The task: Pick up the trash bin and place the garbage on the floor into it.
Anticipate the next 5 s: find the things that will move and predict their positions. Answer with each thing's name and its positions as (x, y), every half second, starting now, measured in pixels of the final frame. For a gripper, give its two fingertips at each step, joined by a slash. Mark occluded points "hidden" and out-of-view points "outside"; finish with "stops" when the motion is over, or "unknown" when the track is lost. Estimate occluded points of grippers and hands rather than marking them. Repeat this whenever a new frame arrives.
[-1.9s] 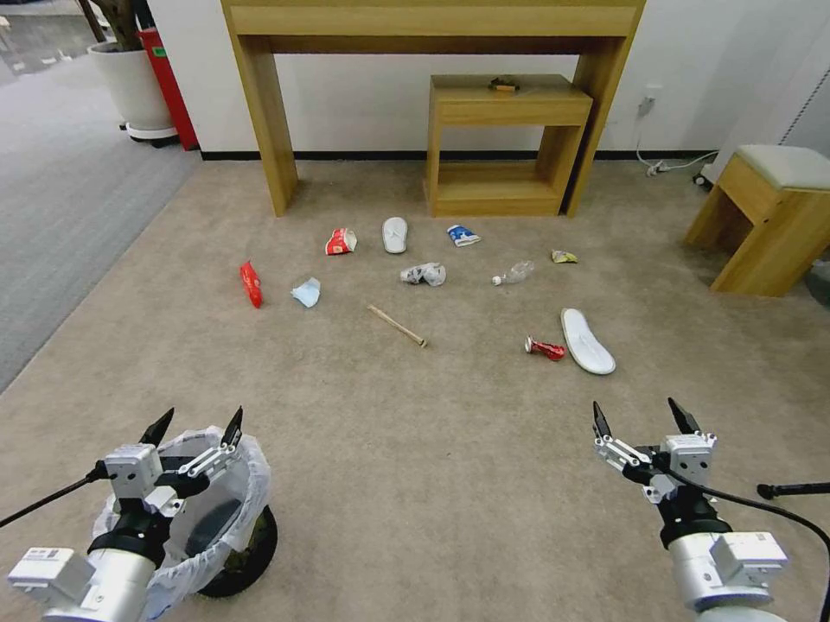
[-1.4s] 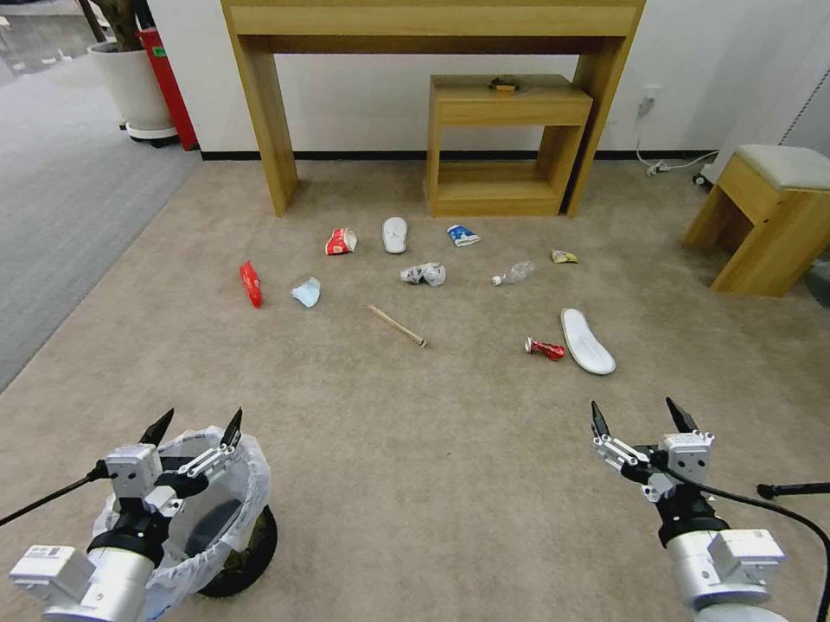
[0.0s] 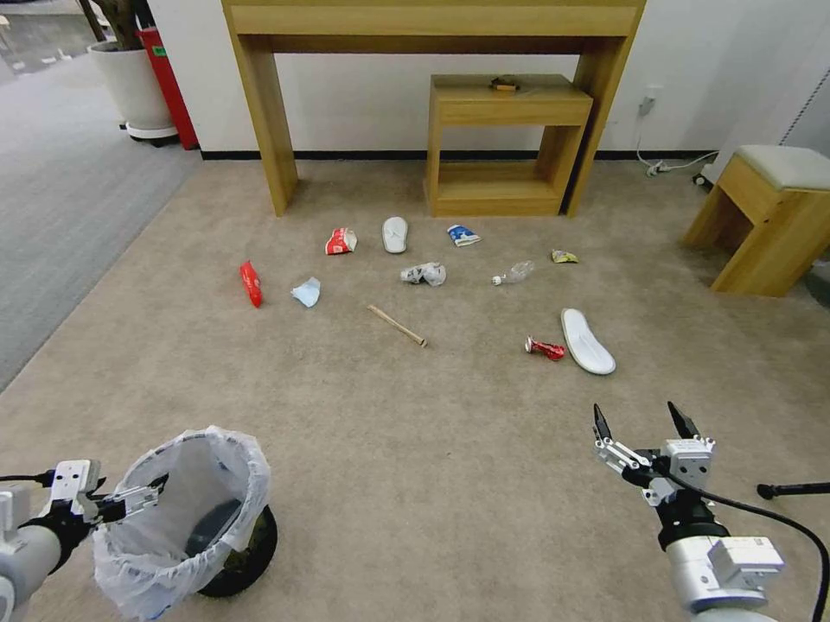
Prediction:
trash bin with white liner: (185, 521) (185, 521) (192, 515) (207, 499) (223, 483) (238, 480) (253, 477) (265, 475) (264, 476) (257, 476) (224, 479)
light blue face mask: (306, 293) (306, 293) (306, 293) (306, 293) (306, 293) (327, 309) (349, 325) (379, 350) (431, 408) (431, 456) (432, 457)
long red wrapper: (250, 284) (250, 284) (250, 284) (250, 284) (250, 284) (268, 299) (286, 314) (312, 337) (354, 392) (348, 436) (348, 437)
crushed red paper cup: (341, 241) (341, 241) (341, 241) (341, 241) (341, 241) (360, 253) (378, 264) (404, 281) (451, 320) (453, 350) (454, 351)
crumpled white plastic bag: (423, 273) (423, 273) (423, 273) (423, 273) (423, 273) (448, 288) (473, 302) (509, 324) (575, 375) (588, 414) (590, 415)
robot's left gripper: (111, 475)/(177, 473) (107, 491)/(170, 485) (120, 501)/(162, 497) (135, 508)/(142, 507) (166, 468)/(166, 468) (199, 452)/(199, 452) (207, 450)/(207, 449) (208, 452)/(208, 452) (209, 452)/(209, 452) (198, 456)/(198, 456) (151, 463)/(151, 463)
robot's right gripper: (670, 402)/(594, 405) (672, 408)/(597, 410) (680, 412)/(604, 412) (679, 410)/(603, 409) (698, 409)/(619, 406) (705, 399)/(623, 396) (701, 399)/(620, 396) (701, 401)/(620, 397) (700, 402)/(620, 398) (688, 402)/(611, 400) (594, 411)/(540, 421)

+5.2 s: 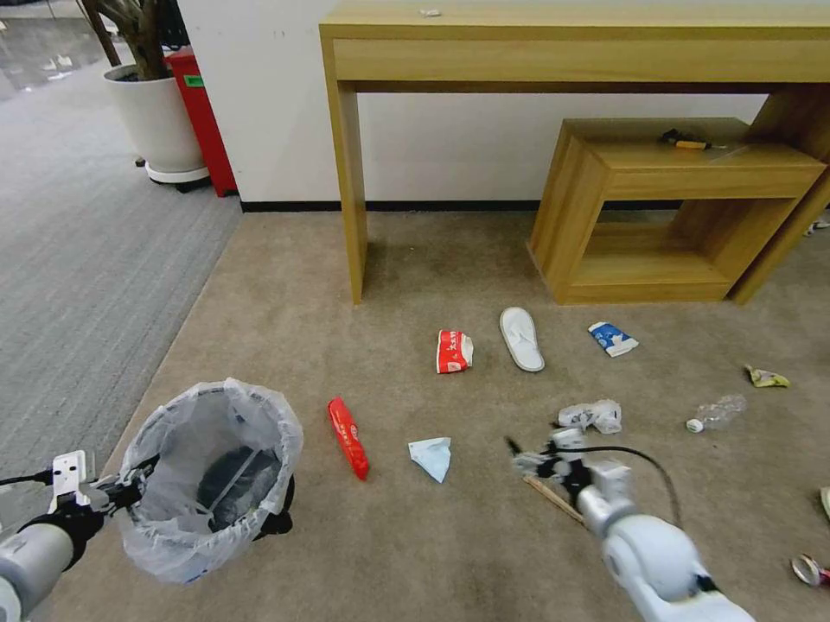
light blue face mask: (432, 457) (432, 457) (432, 457) (431, 452) (431, 447) (431, 444) (429, 446) (425, 439) (420, 425) (414, 411) (342, 394)
robot's left gripper: (158, 460)/(158, 459) (155, 460)/(156, 460) (156, 457)/(156, 457) (157, 453)/(157, 453) (160, 452)/(160, 451) (163, 454)/(163, 454) (161, 460)/(161, 460) (164, 457)/(164, 457) (164, 453)/(165, 453) (167, 451)/(167, 450) (171, 448)/(171, 448)
robot's right gripper: (540, 428)/(496, 442) (461, 434)/(424, 450) (454, 445)/(424, 456) (446, 443)/(436, 447) (442, 409)/(442, 409) (445, 416)/(442, 417) (454, 427)/(431, 437) (454, 440)/(423, 452) (435, 445)/(426, 449) (429, 434)/(429, 434) (402, 330)/(402, 331)

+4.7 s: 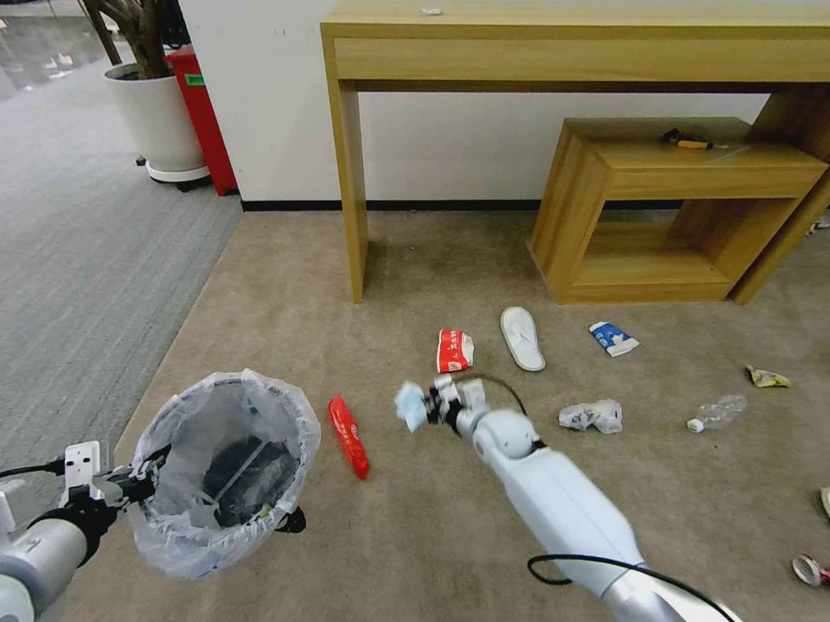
trash bin with white liner: (227, 474) (225, 473) (223, 474) (210, 475) (193, 477) (166, 481) (175, 478) (184, 474) (189, 472) (191, 470) (195, 468)
light blue face mask: (412, 406) (296, 386) (207, 406) (226, 450) (234, 487) (212, 489) (219, 487) (227, 485) (231, 483) (234, 480) (238, 479)
long red wrapper: (348, 438) (348, 438) (348, 438) (348, 438) (348, 438) (348, 438) (350, 440) (352, 442) (353, 441) (353, 441) (348, 403)
robot's left gripper: (168, 450)/(168, 450) (173, 448)/(173, 448) (170, 450)/(170, 450) (167, 451)/(167, 451) (138, 457)/(139, 457) (111, 461)/(111, 461) (122, 458)/(122, 458) (126, 453)/(127, 453) (131, 451)/(131, 451) stops
robot's right gripper: (426, 409)/(426, 409) (355, 292)/(354, 293) (218, 364)/(218, 364) (230, 401)/(218, 423) (306, 319)/(266, 351) (384, 400)/(349, 422) (381, 433)/(349, 457) (382, 439)/(352, 465) (374, 441)/(344, 466) (370, 448)/(349, 464) (363, 454)/(359, 458)

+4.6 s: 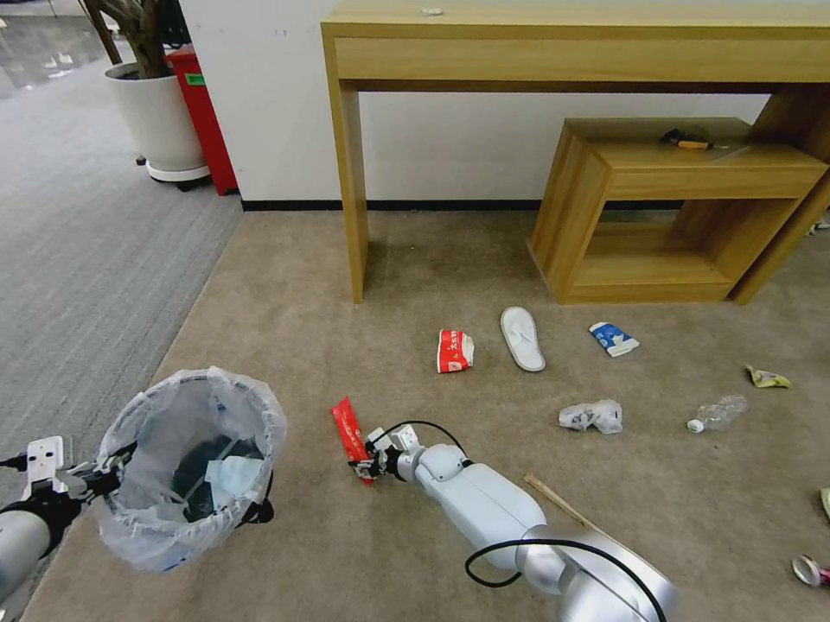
trash bin with white liner: (192, 469) (196, 468) (201, 467) (205, 466) (230, 465) (238, 463) (238, 460) (243, 469) (246, 479) stops
light blue face mask: (235, 479) (239, 479) (243, 479) (248, 478) (270, 478) (280, 477) (280, 475) (285, 482) (288, 489) stops
long red wrapper: (353, 441) (347, 393) (342, 346) (336, 299) (211, 307) (169, 388) (234, 447) (261, 465) (264, 473) stops
robot's left gripper: (134, 447)/(134, 447) (135, 446)/(136, 446) (140, 444)/(140, 444) (146, 442)/(147, 442) (175, 434)/(175, 434) (196, 434)/(196, 434) (190, 428)/(191, 428) (190, 440)/(190, 440) (191, 448)/(191, 448) stops
robot's right gripper: (369, 448)/(351, 463) (362, 455)/(361, 456) (351, 425)/(351, 425) (348, 330)/(348, 330) (247, 318)/(247, 319) (212, 422)/(211, 425) (228, 402)/(215, 448) (401, 332)/(357, 366) (532, 399)/(487, 426) (539, 390)/(490, 414) (539, 390)/(489, 414)

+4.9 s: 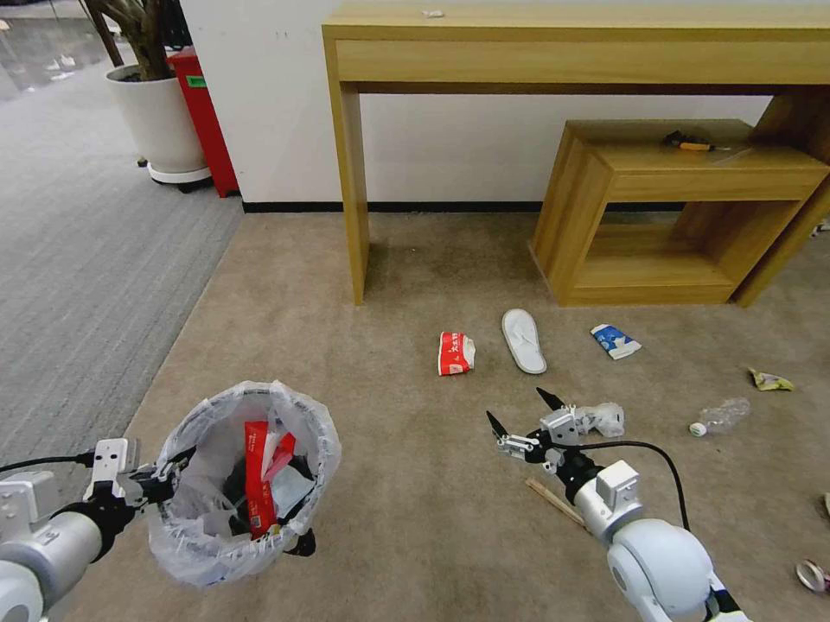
trash bin with white liner: (245, 483) (247, 486) (249, 488) (252, 490) (251, 493) (250, 495) (249, 493) (249, 492) (251, 492) (257, 490) (267, 483)
light blue face mask: (288, 491) (291, 493) (293, 495) (296, 496) (294, 499) (293, 500) (292, 498) (292, 497) (295, 498) (300, 496) (307, 492)
long red wrapper: (265, 477) (267, 479) (269, 481) (271, 483) (270, 486) (270, 489) (268, 486) (269, 485) (271, 485) (276, 483) (287, 479)
crushed red paper cup: (455, 354) (457, 376) (459, 398) (460, 420) (463, 434) (463, 435) (463, 435) (458, 435) (458, 433) (425, 386) (324, 346)
crumpled white plastic bag: (594, 420) (605, 450) (616, 480) (628, 511) (637, 531) stops
robot's left gripper: (193, 452)/(193, 452) (196, 454)/(196, 454) (198, 455)/(199, 455) (200, 458)/(200, 457) (200, 461)/(200, 461) (198, 462)/(198, 462) (200, 461)/(200, 461) (199, 458)/(199, 458) (198, 458)/(198, 458) (201, 457)/(201, 457) (218, 450)/(219, 450)
robot's right gripper: (539, 391)/(489, 414) (537, 391)/(487, 415) (535, 393)/(486, 416) (529, 399)/(481, 421) (530, 416)/(485, 429) (491, 419)/(452, 425) (491, 428)/(455, 431) (473, 432)/(457, 434) (465, 427)/(465, 427) (475, 375)/(475, 376) (356, 323)/(355, 324)

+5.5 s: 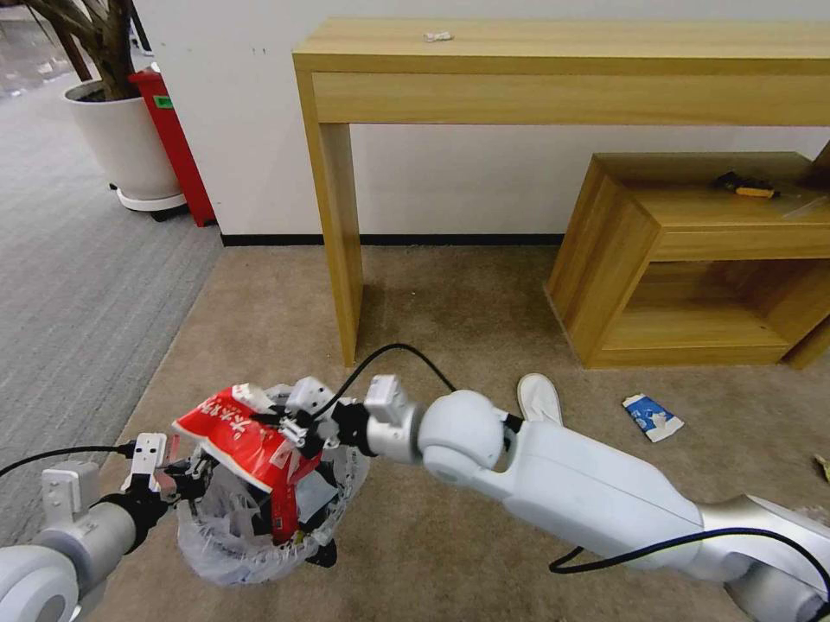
trash bin with white liner: (271, 485) (268, 484) (266, 484) (266, 487) (269, 492) (274, 498) (278, 502) (277, 504) (278, 506) stops
long red wrapper: (288, 482) (285, 481) (285, 481) (285, 483) (287, 488) (291, 493) (294, 496) (294, 499) (296, 501) stops
crushed red paper cup: (246, 437) (248, 446) (267, 470) (293, 499) (295, 503) (299, 508) (303, 511) (303, 512) (304, 516) stops
crumpled white plastic bag: hidden hidden hidden hidden (622, 524) (582, 499) (534, 474) (536, 481) (537, 483) (531, 490) (528, 492)
robot's left gripper: (225, 450)/(225, 450) (220, 448)/(220, 448) (218, 448)/(218, 448) (216, 451)/(217, 451) (223, 454)/(223, 454) (228, 461)/(228, 461) (229, 463)/(229, 463) (229, 467)/(229, 467) stops
robot's right gripper: (260, 411)/(260, 411) (256, 417)/(239, 445) (280, 399)/(243, 458) (366, 329)/(320, 365) (513, 346)/(466, 363) (569, 387)/(521, 402) (607, 407)/(557, 418) (612, 443)/(563, 446) (587, 487)/(543, 472) (555, 479)/(514, 461) (543, 490)/(509, 473)

